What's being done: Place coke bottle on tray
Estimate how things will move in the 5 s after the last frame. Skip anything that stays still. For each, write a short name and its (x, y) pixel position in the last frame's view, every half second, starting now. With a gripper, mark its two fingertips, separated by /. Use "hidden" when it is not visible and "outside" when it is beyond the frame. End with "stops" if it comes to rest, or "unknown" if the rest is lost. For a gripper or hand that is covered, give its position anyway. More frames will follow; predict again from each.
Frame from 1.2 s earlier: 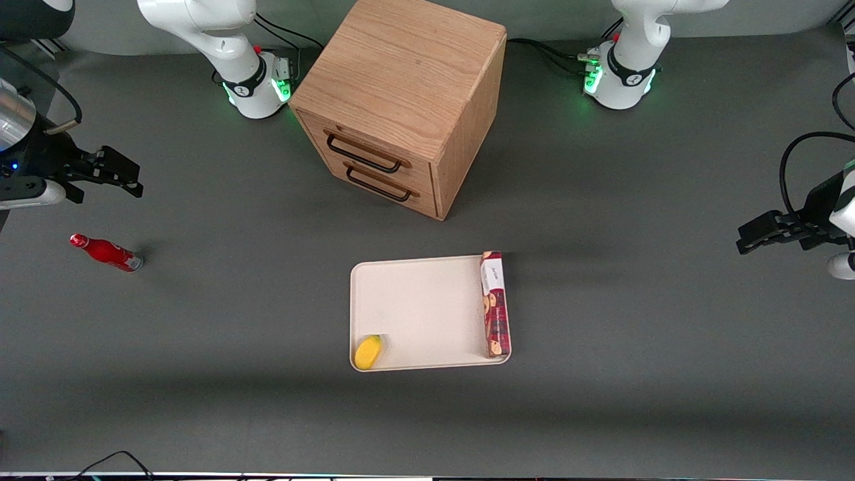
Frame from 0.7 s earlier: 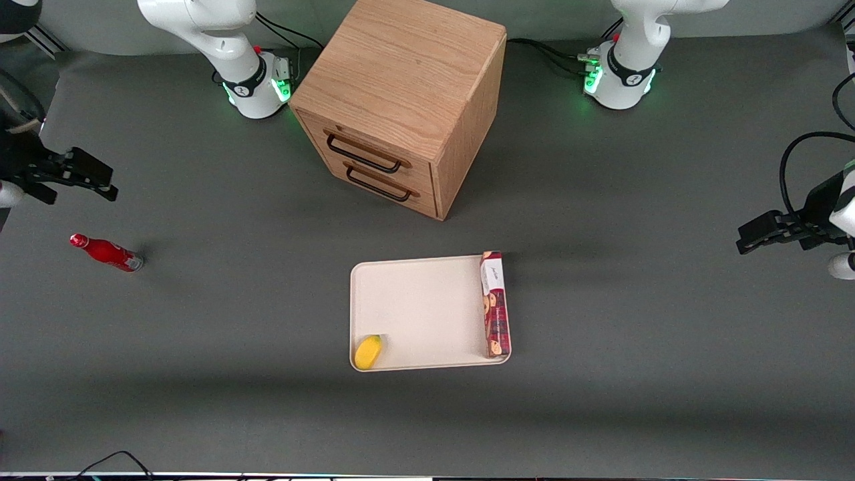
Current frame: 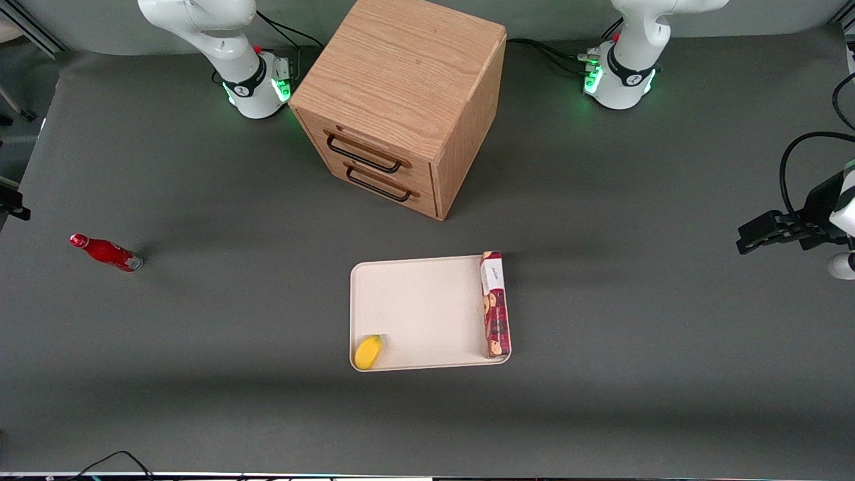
red coke bottle: (110, 254) (110, 254) (110, 254) (110, 254) (90, 257) (77, 239) (188, 233) (313, 245) (355, 271) (363, 273) (363, 271)
gripper: outside/(30, 217) (45, 240)/(87, 232) (63, 247)/(101, 237) (80, 247)/(93, 243) (58, 249)/(72, 245) (16, 228)/(33, 222) (162, 197)/(180, 196) (307, 232)/(322, 235) (342, 258)/(354, 263) (345, 259)/(366, 269) (273, 219)/(321, 233)

